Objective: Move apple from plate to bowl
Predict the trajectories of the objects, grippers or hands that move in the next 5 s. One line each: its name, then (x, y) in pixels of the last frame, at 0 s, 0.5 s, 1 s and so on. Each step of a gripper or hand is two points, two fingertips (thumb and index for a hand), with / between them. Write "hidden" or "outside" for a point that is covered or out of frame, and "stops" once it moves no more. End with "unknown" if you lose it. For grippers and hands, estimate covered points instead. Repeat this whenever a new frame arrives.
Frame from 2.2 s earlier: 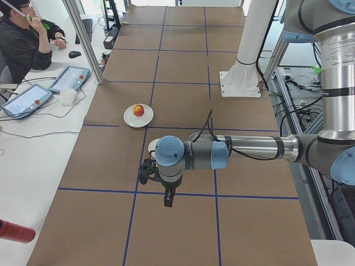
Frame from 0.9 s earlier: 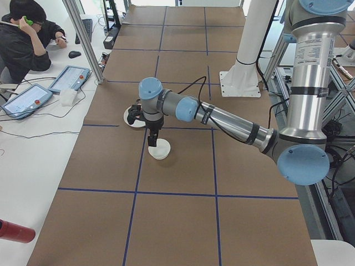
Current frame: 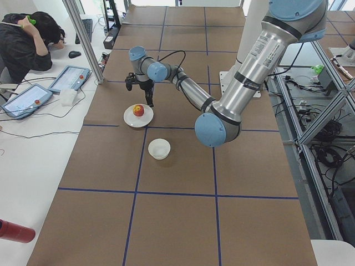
robot gripper: (151, 107)/(151, 103) (142, 108)/(142, 104) (140, 111)/(140, 106) (139, 113)/(139, 109) (138, 115)/(138, 110) (136, 115)/(136, 110) (134, 116)/(135, 111) (132, 117)/(133, 111) (131, 115)/(132, 110) (130, 112)/(132, 107) (131, 112)/(133, 106)

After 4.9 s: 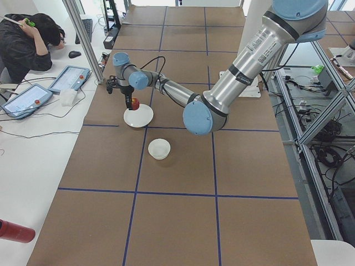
red and yellow apple: (134, 104) (144, 117) (154, 130) (160, 140) (159, 144) (159, 147) hidden hidden hidden hidden hidden
robot gripper: (129, 109)/(131, 104) (140, 123)/(142, 117) (151, 137)/(153, 131) (157, 146)/(159, 139) (157, 148)/(159, 142) (156, 151)/(158, 144) (157, 161)/(159, 155) (157, 172)/(159, 165) (158, 183)/(160, 175) (162, 190)/(164, 182) (166, 197)/(168, 189)
human hand on the left: (19, 23)/(27, 19) (23, 23)/(33, 20) (27, 23)/(39, 21) (29, 23)/(43, 23) (28, 23)/(42, 25) (28, 23)/(41, 27) (29, 23)/(42, 27) stops

